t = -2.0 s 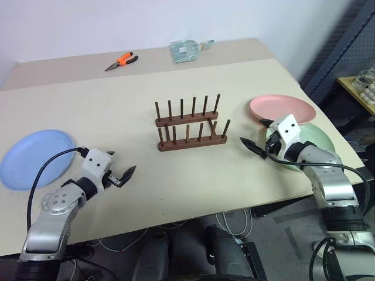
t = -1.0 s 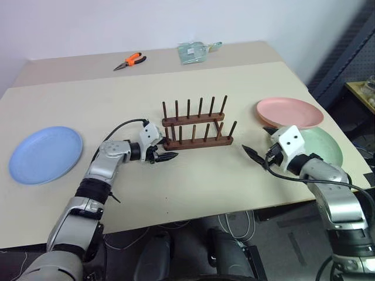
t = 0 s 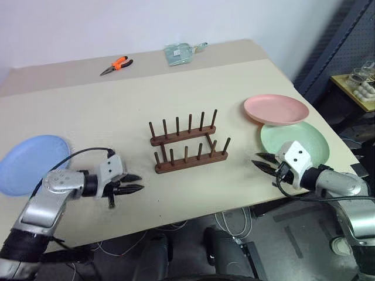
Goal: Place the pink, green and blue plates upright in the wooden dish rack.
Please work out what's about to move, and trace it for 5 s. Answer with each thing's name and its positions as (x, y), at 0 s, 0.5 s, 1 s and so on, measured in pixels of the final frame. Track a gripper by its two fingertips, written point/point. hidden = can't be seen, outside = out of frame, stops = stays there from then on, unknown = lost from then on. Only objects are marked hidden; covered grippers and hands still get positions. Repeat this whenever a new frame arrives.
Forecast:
wooden dish rack: (188, 145) (197, 142) (193, 129) (191, 124) stops
pink plate: (277, 109) (288, 114) (284, 112) (283, 107) (275, 85) (238, 62) (228, 91) (226, 101) (223, 102) stops
green plate: (295, 145) (305, 151) (302, 149) (301, 149) (301, 149) (303, 150) (303, 149) (303, 147) (301, 95) (257, 47) (192, 83)
blue plate: (33, 165) (46, 156) (42, 160) (39, 161) stops
left gripper: (142, 178)/(145, 187) (182, 172)/(184, 174) (176, 159)/(178, 161) (184, 163)/(186, 165) (187, 163)/(189, 166) (181, 158)/(183, 160) (181, 159)/(183, 160) (184, 159)/(186, 161) (185, 157)/(186, 159) (176, 150)/(177, 153) (170, 149)/(172, 151)
right gripper: (251, 160)/(255, 153) (223, 159)/(226, 156) (239, 143)/(251, 129) (270, 125)/(278, 115) (268, 114)/(270, 111) (231, 91)/(235, 89) (231, 115)/(238, 107) (255, 140)/(263, 129) (281, 105)/(285, 102) (250, 45)/(255, 43) (191, 70)/(194, 69)

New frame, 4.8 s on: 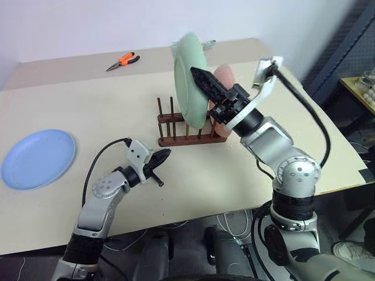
green plate: (191, 81) (195, 87) (195, 93) (196, 99) (196, 103) stops
blue plate: (38, 159) (37, 160) (38, 159) (39, 158) (56, 145) (102, 97) (120, 77) (129, 60) (146, 64) (158, 92) (165, 104)
left gripper: (170, 149)/(172, 150) (170, 150)/(172, 152) (117, 160)/(118, 163) (64, 171)/(65, 174) (37, 163)/(39, 166) (70, 105)/(72, 104) (67, 82)/(83, 72) (58, 111)/(85, 106) (92, 135)/(116, 138) (115, 139)/(137, 143) (115, 138)/(137, 142)
right gripper: (190, 68)/(194, 67) (192, 73)/(195, 71) (177, 95)/(183, 78) (163, 118)/(172, 85) (152, 130)/(161, 93) (134, 121)/(136, 102) (127, 117)/(126, 111) (129, 91)/(131, 89) (140, 79)/(144, 77) (144, 87)/(160, 82) (176, 70)/(201, 51)

